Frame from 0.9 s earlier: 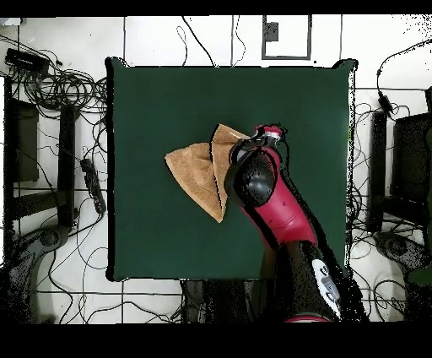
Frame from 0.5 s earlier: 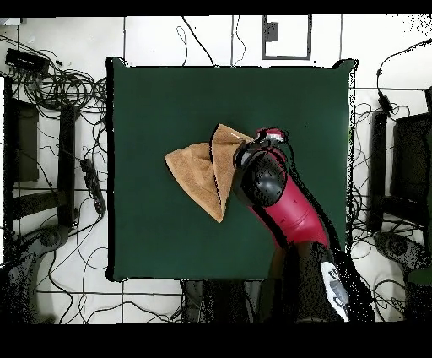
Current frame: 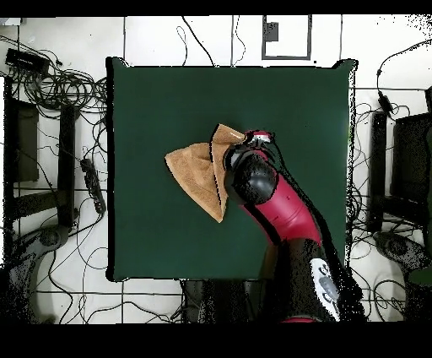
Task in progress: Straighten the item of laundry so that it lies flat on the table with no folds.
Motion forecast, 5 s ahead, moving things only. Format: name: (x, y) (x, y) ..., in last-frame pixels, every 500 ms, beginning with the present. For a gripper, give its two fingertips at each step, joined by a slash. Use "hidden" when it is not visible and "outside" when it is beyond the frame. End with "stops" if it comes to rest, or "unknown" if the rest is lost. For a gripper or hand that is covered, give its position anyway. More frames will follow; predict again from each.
gripper: (261, 134)/(259, 148) (247, 129)/(246, 143) (237, 124)/(237, 138) (228, 128)/(228, 141) (222, 134)/(221, 147) (213, 139)/(212, 152) (216, 150)/(216, 150) (223, 151)/(223, 151) (229, 142)/(229, 148) (229, 137)/(230, 151) (232, 140)/(232, 154)

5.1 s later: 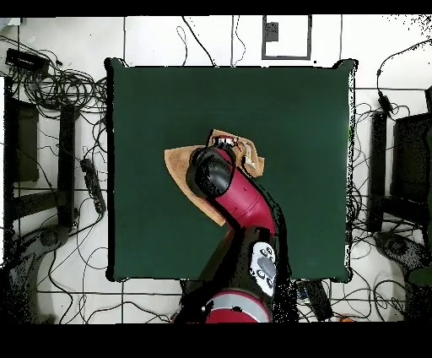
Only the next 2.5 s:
gripper: (233, 141)/(233, 154) (233, 139)/(233, 152) (230, 139)/(230, 152) (228, 136)/(228, 149) (228, 141)/(228, 144) (226, 141)/(226, 141)

